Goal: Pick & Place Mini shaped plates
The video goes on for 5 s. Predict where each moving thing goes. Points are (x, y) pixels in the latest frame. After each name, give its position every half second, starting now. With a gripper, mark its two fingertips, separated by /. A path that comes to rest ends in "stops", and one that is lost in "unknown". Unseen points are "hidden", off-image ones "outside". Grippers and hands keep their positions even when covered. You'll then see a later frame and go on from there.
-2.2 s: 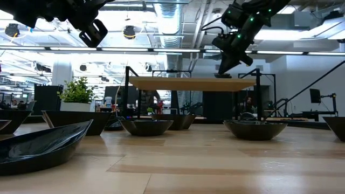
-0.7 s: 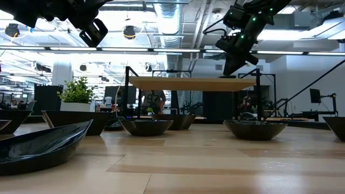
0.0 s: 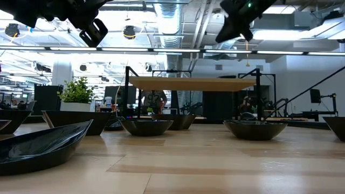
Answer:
robot's left gripper: (105, 0)/outside outside outside outside outside (22, 14)/outside (70, 21)/outside (58, 102)/(43, 77) (61, 100)/(41, 79) (79, 98)/(63, 84) (82, 95)/(67, 79)
robot's right gripper: (214, 40)/(215, 41) (196, 15)/(197, 17) (187, 11)/(189, 15) (155, 28)/(158, 34) (145, 22)/(148, 30) (146, 19)/(149, 28) outside outside outside outside outside

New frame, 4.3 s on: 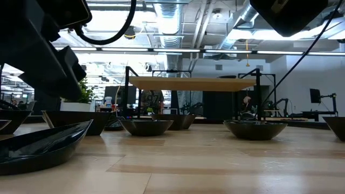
robot's left gripper: (78, 97)/(61, 82) (86, 97)/(73, 84) (98, 34)/(85, 1) outside (77, 75)/(60, 61) (62, 117)/(49, 109) (57, 117)/(46, 108) (60, 124)/(52, 117) (56, 136)/(47, 128) (66, 135)/(58, 128) (66, 136)/(58, 129)
robot's right gripper: outside outside outside outside outside outside outside outside outside/(230, 2) outside/(229, 3) outside/(224, 8)

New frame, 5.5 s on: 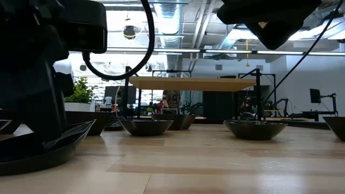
black teardrop-shaped mini plate: (39, 148) (41, 146) (44, 143) (54, 137) (82, 120) (118, 93) (141, 67) hidden hidden (176, 23) (173, 27)
robot's left gripper: (64, 144)/(56, 139) (63, 143)/(59, 141) (63, 140)/(63, 140) (79, 131)/(79, 131) (114, 114)/(114, 113) (141, 95)/(142, 94) (168, 55)/(168, 54) outside outside (176, 24)/(177, 24) (170, 40)/(170, 40)
robot's right gripper: outside/(223, 10) outside/(223, 10) outside/(224, 6) outside/(224, 6) outside outside outside outside outside outside (197, 9)/(198, 10)

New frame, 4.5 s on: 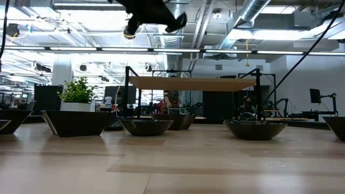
black teardrop-shaped mini plate: (176, 23) (173, 27) (171, 30) (169, 34) (169, 30) (169, 28) (171, 28) (174, 28) (175, 27) (180, 28) (189, 21)
robot's left gripper: (176, 24)/(177, 24) (170, 40)/(170, 40) (169, 38)/(170, 38) (170, 33)/(171, 33) (172, 28)/(172, 28) (172, 27)/(173, 27) (173, 26)/(173, 26) (173, 26)/(173, 26) (175, 23)/(176, 19) (171, 21)/(173, 12) (152, 4)/outside
robot's right gripper: outside (197, 9)/(198, 10) (177, 19)/(185, 25) (176, 20)/(186, 26) (177, 21)/(186, 28) (178, 21)/(186, 27) (179, 22)/(182, 25) (180, 23)/(180, 23) (177, 21)/(178, 21) (180, 22)/(180, 23) (188, 19)/(188, 19)

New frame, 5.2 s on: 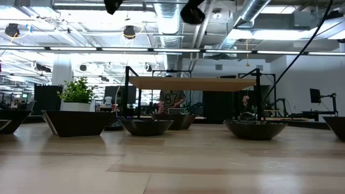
black teardrop-shaped mini plate: (192, 15) (203, 12) (215, 16) (227, 35) (231, 51) (231, 58) (230, 64) (229, 68) (227, 68) (230, 68) (230, 73)
robot's left gripper: outside (125, 14)/(126, 4) (127, 9)/outside outside (130, 6)/outside (138, 18)/(141, 9) stops
robot's right gripper: (191, 10)/(191, 10) outside (214, 15)/(214, 15) (222, 30)/(222, 30) (226, 54)/(226, 54) (222, 64)/(222, 64) (222, 65)/(222, 65) (222, 65)/(222, 65) (221, 65)/(221, 65) (222, 65)/(222, 65) (222, 68)/(222, 68)

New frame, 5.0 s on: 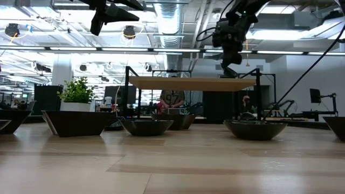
robot's left gripper: (139, 18)/(143, 9) (139, 18)/(143, 9) (139, 18)/(143, 9) (140, 18)/(143, 9) (140, 16)/(144, 7) (141, 15)/(144, 5) (126, 45)/(130, 38) (110, 79)/(114, 73) (115, 109)/(120, 107) (116, 110)/(121, 109) (112, 116)/(116, 115)
robot's right gripper: (222, 68)/(222, 68) (220, 68)/(220, 68) (219, 63)/(219, 63) (218, 63)/(219, 64) (217, 64)/(217, 64) (208, 47)/(208, 48) (203, 17)/(203, 17) (215, 5)/(215, 7) (218, 4)/(217, 6) outside outside

